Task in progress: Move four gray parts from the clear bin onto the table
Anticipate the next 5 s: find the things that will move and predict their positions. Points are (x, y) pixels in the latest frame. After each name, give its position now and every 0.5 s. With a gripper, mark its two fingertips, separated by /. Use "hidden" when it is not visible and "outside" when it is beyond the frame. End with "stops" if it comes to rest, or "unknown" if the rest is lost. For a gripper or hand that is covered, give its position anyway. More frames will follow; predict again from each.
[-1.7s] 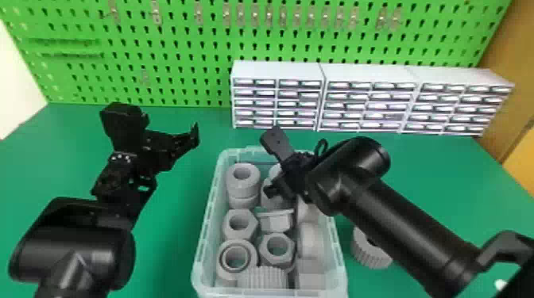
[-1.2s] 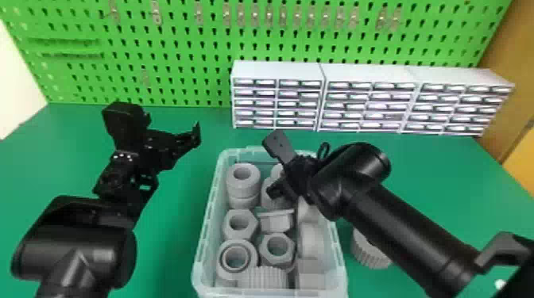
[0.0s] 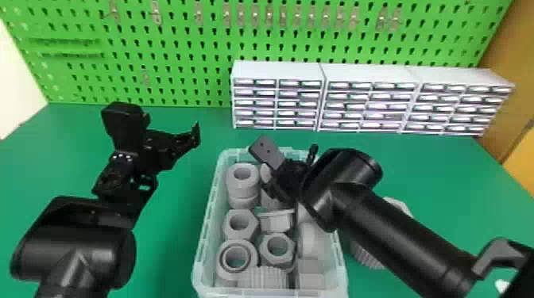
gray flanged bushing: (278, 173) (278, 156) (302, 136) (353, 132) (374, 152) (366, 179) (349, 191) (349, 196) (351, 200) stops
robot's right gripper: (265, 181)/(271, 175) (263, 164)/(269, 158) (289, 144)/(296, 138) (338, 140)/(346, 136) (359, 160)/(367, 156) (349, 185)/(357, 182) (332, 199)/(339, 195) (332, 202)/(339, 199) (334, 204)/(346, 197) (333, 205)/(352, 195) (335, 202)/(354, 191)

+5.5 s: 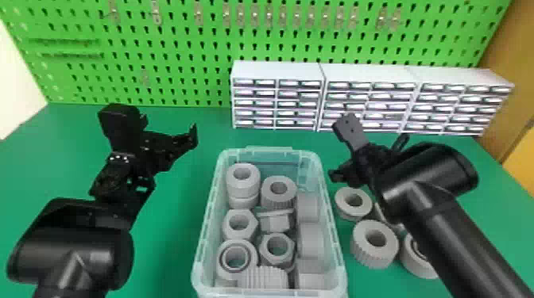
robot's left gripper: (152, 117)/(196, 125) (150, 118)/(195, 126) (145, 119)/(190, 125) (138, 117)/(183, 121) (140, 115)/(186, 120) (141, 113)/(187, 118) stops
robot's right gripper: (333, 171)/(353, 159) (323, 139)/(345, 126) (363, 128)/(390, 120) (367, 131)/(393, 125) (384, 144)/(411, 141) (377, 141)/(404, 138) (377, 140)/(403, 137) (369, 140)/(395, 136) stops

